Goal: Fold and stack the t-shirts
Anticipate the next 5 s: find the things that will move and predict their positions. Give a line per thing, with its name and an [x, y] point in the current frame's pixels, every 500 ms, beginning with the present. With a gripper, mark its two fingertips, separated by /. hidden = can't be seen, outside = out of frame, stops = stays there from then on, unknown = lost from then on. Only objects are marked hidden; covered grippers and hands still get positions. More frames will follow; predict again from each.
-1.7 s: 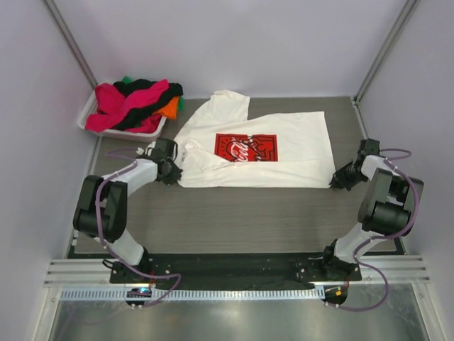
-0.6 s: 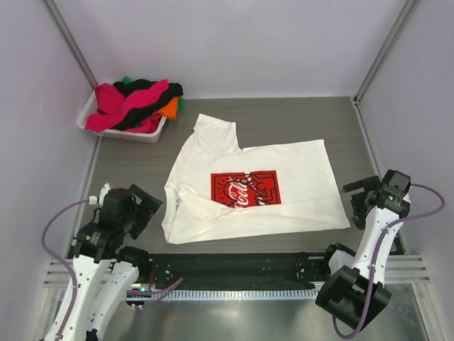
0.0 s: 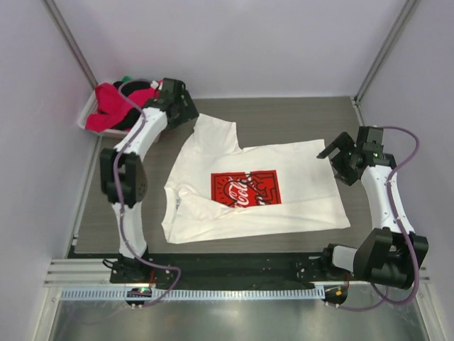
white t-shirt with red Coca-Cola print: [251, 186] [251, 186] [251, 186] [251, 186] [251, 186] [251, 186] [251, 186] [251, 187] [251, 188] [252, 193] [254, 199]
robot's left gripper: [177, 126]/[195, 118] [193, 120]/[207, 113] [199, 117]/[206, 112] [203, 115]/[203, 115] [204, 115]/[204, 115] [204, 115]/[204, 115] [204, 115]/[204, 115] [204, 118]/[204, 118] [193, 123]/[193, 123] [186, 149]/[186, 149] [179, 176]/[179, 176]
robot's right gripper: [319, 157]/[335, 175] [316, 156]/[334, 172] [316, 158]/[333, 173] [320, 140]/[332, 150] [319, 133]/[328, 140] [320, 137]/[325, 141] [322, 141]/[324, 142] [321, 142]/[321, 142] [325, 140]/[325, 140] [332, 157]/[332, 157] [338, 165]/[338, 165]

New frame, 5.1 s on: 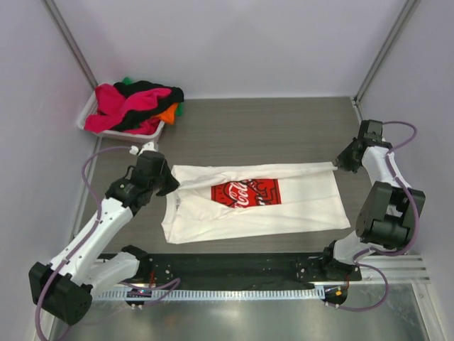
white t-shirt with red Coca-Cola print: [254, 201] [254, 202] [254, 202] [256, 201] [255, 194] [251, 191] [250, 192] [249, 191] [259, 171] stops
robot's left gripper: [178, 183]/[178, 183] [175, 203]/[175, 203] [166, 217]/[181, 205] [182, 209]/[197, 200] [208, 152]/[222, 145] [217, 113]/[238, 104] [183, 171]/[206, 163] [182, 199]/[204, 191] [186, 205]/[209, 198] [196, 211]/[220, 205] [213, 220]/[231, 215]
robot's right gripper: [338, 166]/[338, 166] [340, 174]/[340, 174] [324, 162]/[339, 178] [300, 181]/[315, 193] [273, 189]/[286, 202] [260, 168]/[279, 179] [234, 140]/[252, 144] [219, 137]/[233, 141] [251, 116]/[262, 124] [247, 117]/[261, 126] [285, 156]/[299, 164]

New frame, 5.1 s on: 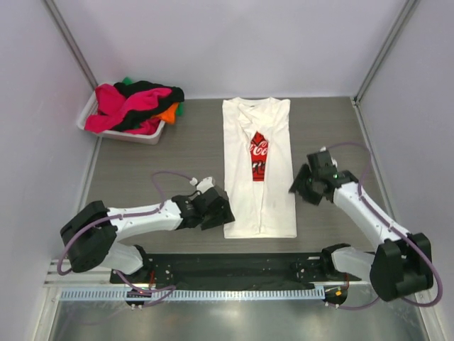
white t-shirt with red Coca-Cola print: [259, 169] [259, 169] [259, 169] [255, 169] [253, 149] [254, 147] stops
robot's left gripper: [216, 223]/[233, 218] [220, 229]/[234, 224] [228, 228]/[228, 228] [225, 224]/[226, 224] [212, 178]/[212, 178] [221, 150]/[222, 150] [220, 143]/[221, 143] [202, 139]/[217, 131] [209, 173]/[221, 167] [218, 179]/[229, 174] [210, 189]/[222, 184]
robot's right gripper: [290, 191]/[303, 198] [289, 230]/[295, 234] [289, 233]/[289, 233] [291, 227]/[291, 227] [287, 176]/[287, 176] [291, 153]/[291, 153] [285, 146]/[285, 146] [281, 131]/[296, 137] [247, 151]/[261, 153] [245, 146]/[258, 147] [247, 127]/[262, 128]

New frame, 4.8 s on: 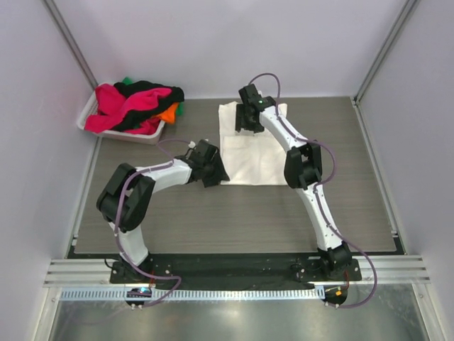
white t-shirt with red Coca-Cola print: [255, 144] [255, 144] [254, 145] [257, 146] [259, 148] [259, 148] [259, 148] [259, 160] [254, 174] [250, 174] [248, 172]
robot's left gripper: [218, 184]/[228, 179] [216, 174]/[226, 170] [229, 180]/[237, 177] [216, 186]/[231, 180] [206, 192]/[223, 186] [218, 194]/[231, 188] [231, 187]/[235, 185] [230, 194]/[230, 194] [222, 210]/[222, 210] [209, 181]/[209, 181] [208, 157]/[208, 157]
robot's right gripper: [240, 130]/[254, 131] [272, 133]/[277, 135] [281, 182]/[282, 183] [288, 177]/[302, 185] [295, 184]/[308, 192] [295, 181]/[300, 184] [296, 181]/[298, 182] [298, 194]/[298, 194] [303, 206]/[304, 207] [297, 175]/[297, 176] [288, 149]/[288, 149]

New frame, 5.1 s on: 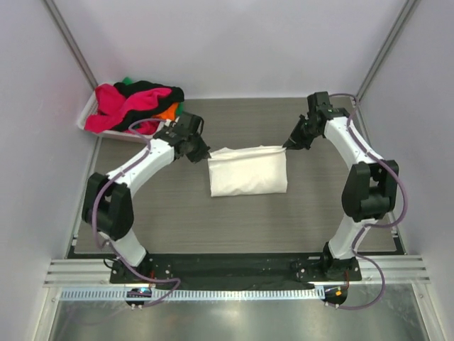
white t-shirt with red Coca-Cola print: [248, 171] [246, 166] [247, 165] [248, 165] [248, 165] [248, 166] [249, 165] [249, 165] [289, 142] [318, 124] [326, 118]
robot's left gripper: [208, 156]/[208, 156] [207, 148]/[208, 148] [185, 138]/[202, 127] [221, 175]/[235, 168] [220, 179]/[232, 173] [199, 151]/[221, 144] [160, 193]/[184, 186] [144, 201]/[169, 194] stops
robot's right gripper: [286, 147]/[287, 147] [281, 141]/[281, 141] [278, 119]/[294, 129] [266, 174]/[274, 178] [277, 182]/[284, 186] [286, 160]/[306, 168] [281, 158]/[293, 164] [279, 159]/[279, 159] [318, 136]/[318, 136] [350, 117]/[350, 117] [350, 97]/[368, 105]

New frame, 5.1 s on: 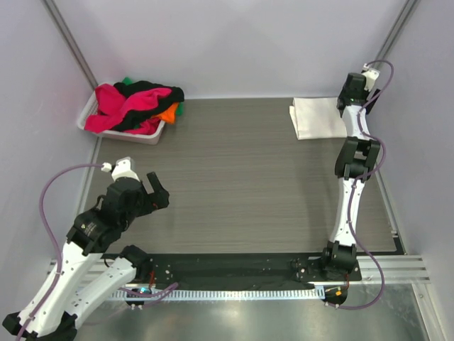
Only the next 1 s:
robot's right gripper: [351, 96]/[369, 105] [339, 83]/[359, 98] [293, 157]/[314, 169]

